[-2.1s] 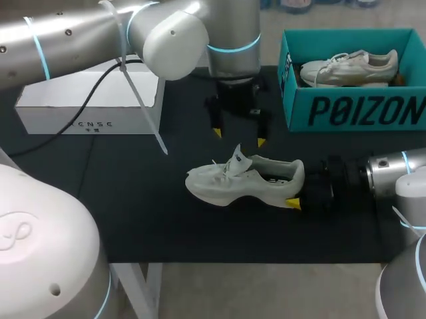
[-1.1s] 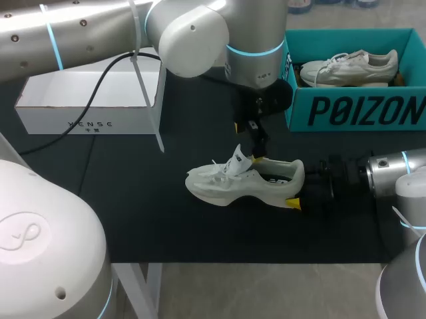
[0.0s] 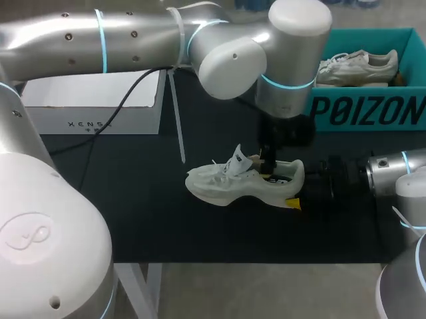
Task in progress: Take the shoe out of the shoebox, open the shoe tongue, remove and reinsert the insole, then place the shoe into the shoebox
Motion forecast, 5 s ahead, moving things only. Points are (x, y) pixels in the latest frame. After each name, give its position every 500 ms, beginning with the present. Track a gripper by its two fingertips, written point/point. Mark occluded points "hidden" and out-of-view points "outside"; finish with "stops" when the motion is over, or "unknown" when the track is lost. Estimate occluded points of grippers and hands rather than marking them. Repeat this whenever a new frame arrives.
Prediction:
left gripper: (260, 151)/(262, 177) (263, 165)/(263, 176) (264, 171)/(264, 179) (262, 175)/(262, 183) (261, 179)/(261, 187) (260, 181)/(260, 189) (259, 176)/(259, 191) (261, 172)/(261, 188) (264, 170)/(264, 180) (262, 165)/(262, 171) (265, 162)/(265, 167)

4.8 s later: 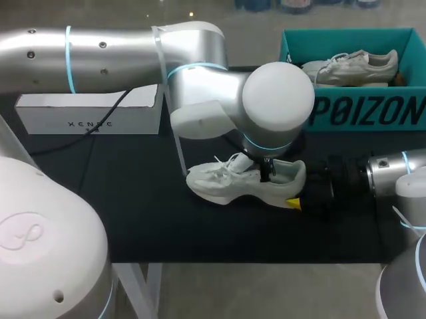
blue and black insole: hidden (254, 175) (260, 173) (262, 173) (266, 171) (267, 160) (281, 126) (292, 75) (265, 38) (245, 30) (241, 27)
left gripper: (260, 162)/(260, 167) (273, 163)/(274, 167) (282, 163)/(283, 167) (285, 163)/(286, 168) (288, 161)/(289, 166) (289, 145)/(291, 150) (297, 109)/(300, 112) (295, 58)/(298, 61) (258, 12)/(260, 15) (237, 3)/(238, 7) (234, 1)/(235, 3)

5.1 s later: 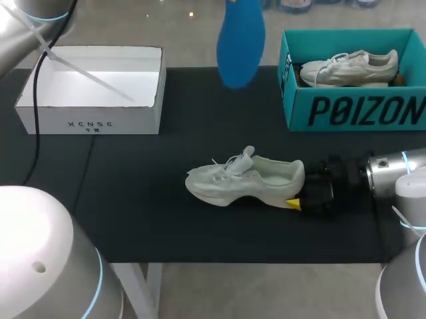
right gripper: (286, 201)/(287, 174) (290, 199)/(292, 171) (307, 186)/(306, 155) (310, 171)/(307, 139) (307, 167)/(302, 135) (309, 165)/(304, 133) (309, 164)/(304, 133) (306, 164)/(301, 132) (300, 161)/(293, 131) (283, 164)/(275, 137) (279, 171)/(272, 146)

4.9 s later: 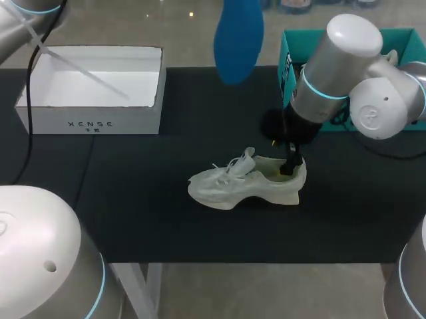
white sneaker: (248, 182) (249, 182) (251, 182) (257, 175) (264, 168) (270, 161) (271, 161) (277, 149) (285, 154) (285, 171) (284, 187)
right gripper: (280, 172)/(272, 146) (277, 166)/(273, 150) (274, 159)/(273, 154) (282, 154)/(281, 149) (291, 149)/(290, 144) (299, 144)/(298, 139) (298, 153)/(301, 148) (300, 155)/(304, 152) (306, 168)/(310, 166) (306, 185)/(311, 184) (305, 201)/(312, 201)

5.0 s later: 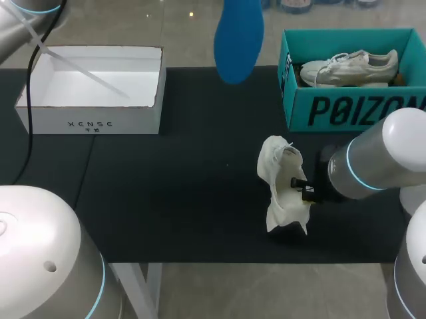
right gripper: (305, 201)/(312, 201) (300, 183)/(321, 187) (295, 165)/(329, 174) (297, 148)/(336, 160) (305, 133)/(337, 152) (313, 122)/(337, 150) (320, 114)/(336, 149) (325, 106)/(337, 145) (313, 88)/(320, 128) (295, 65)/(297, 104) (287, 50)/(289, 91)

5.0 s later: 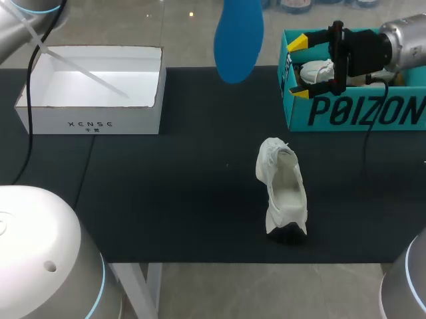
blue and black insole: (239, 21) (239, 21) (239, 21) (235, 26) (221, 46) (218, 61) (215, 76) (222, 87) (238, 91) (262, 89) (278, 88)
left gripper: outside outside outside outside (216, 31)/(216, 35) (213, 51)/(213, 55) (210, 71)/(211, 75) (217, 86)/(217, 89) (234, 91)/(232, 94) (260, 89)/(258, 91) (276, 87)/(274, 90)

